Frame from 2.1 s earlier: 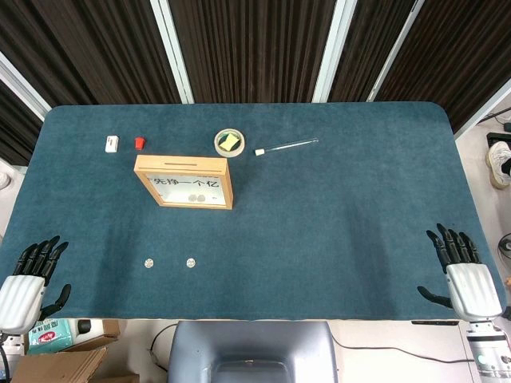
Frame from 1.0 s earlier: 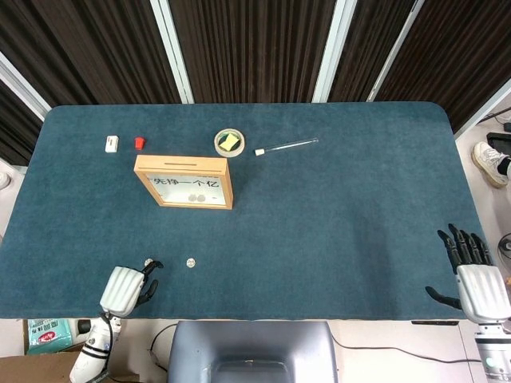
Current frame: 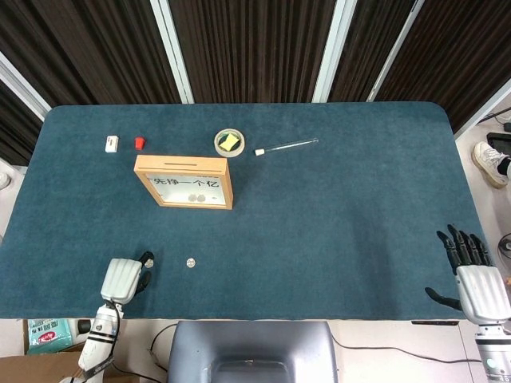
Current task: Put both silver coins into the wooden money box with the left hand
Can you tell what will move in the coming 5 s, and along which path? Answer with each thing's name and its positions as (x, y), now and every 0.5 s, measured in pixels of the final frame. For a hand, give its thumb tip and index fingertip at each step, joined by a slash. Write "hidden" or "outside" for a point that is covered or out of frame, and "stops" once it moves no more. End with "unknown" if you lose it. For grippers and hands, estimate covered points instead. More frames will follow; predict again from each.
silver coin: (148, 263) (148, 263) (148, 263) (148, 262) (145, 264) (146, 264) (143, 255) (138, 224) (145, 165) (168, 153) (173, 158)
left hand: (149, 272)/(152, 259) (149, 271)/(152, 260) (148, 269)/(151, 260) (147, 266)/(150, 260) (146, 267)/(147, 260) (145, 267)/(146, 261) (142, 257)/(143, 253) (137, 225)/(138, 222) (143, 167)/(145, 163) (166, 154)/(168, 150) (172, 159)/(174, 155)
right hand: (425, 288)/(437, 231) (425, 289)/(436, 232) (424, 290)/(435, 233) (425, 290)/(435, 233) (426, 290)/(437, 234) (426, 290)/(437, 234) (427, 290)/(439, 233) (427, 286)/(440, 230) (428, 279)/(442, 223) (427, 275)/(442, 219) (429, 274)/(443, 219)

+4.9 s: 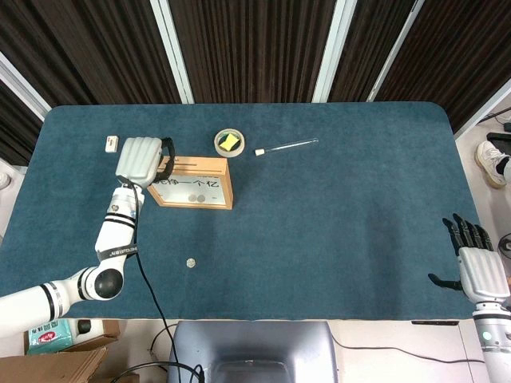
silver coin: (173, 157) (174, 159) (174, 161) (191, 198) stops
left hand: (172, 159)/(173, 155) (173, 161)/(174, 157) (173, 163)/(175, 159) (174, 164)/(178, 151) (166, 201)/(173, 184) (169, 261)/(175, 247) (186, 275)/(191, 262) (189, 272)/(194, 259) stops
right hand: (429, 274)/(443, 219) (429, 274)/(444, 218) (430, 274)/(445, 218) (430, 274)/(446, 218) (426, 278)/(440, 221) (418, 283)/(427, 227) stops

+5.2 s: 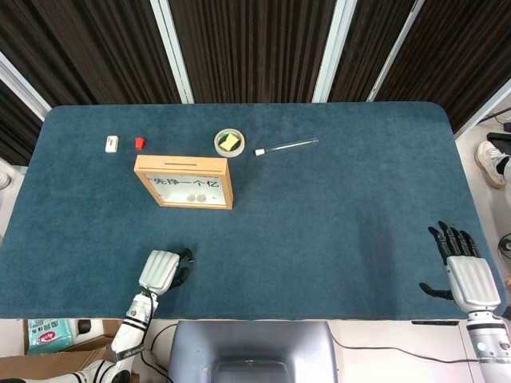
silver coin: (191, 261) (189, 264) (190, 264) (190, 262) (183, 241) (168, 195) (169, 162) (175, 158) (175, 160) (177, 163) (190, 190)
left hand: (187, 268)/(192, 260) (187, 267)/(190, 260) (188, 267)/(191, 261) (189, 264)/(192, 259) (181, 243)/(183, 239) (166, 197)/(168, 193) (167, 164)/(169, 160) (173, 159)/(175, 155) (173, 162)/(175, 158) (175, 164)/(177, 160) (176, 164)/(179, 159)
right hand: (419, 284)/(429, 227) (420, 284)/(429, 227) (421, 284)/(431, 227) (423, 284)/(433, 227) (424, 283)/(435, 227) (425, 282)/(436, 225) (428, 280)/(441, 224) (433, 279)/(447, 222) stops

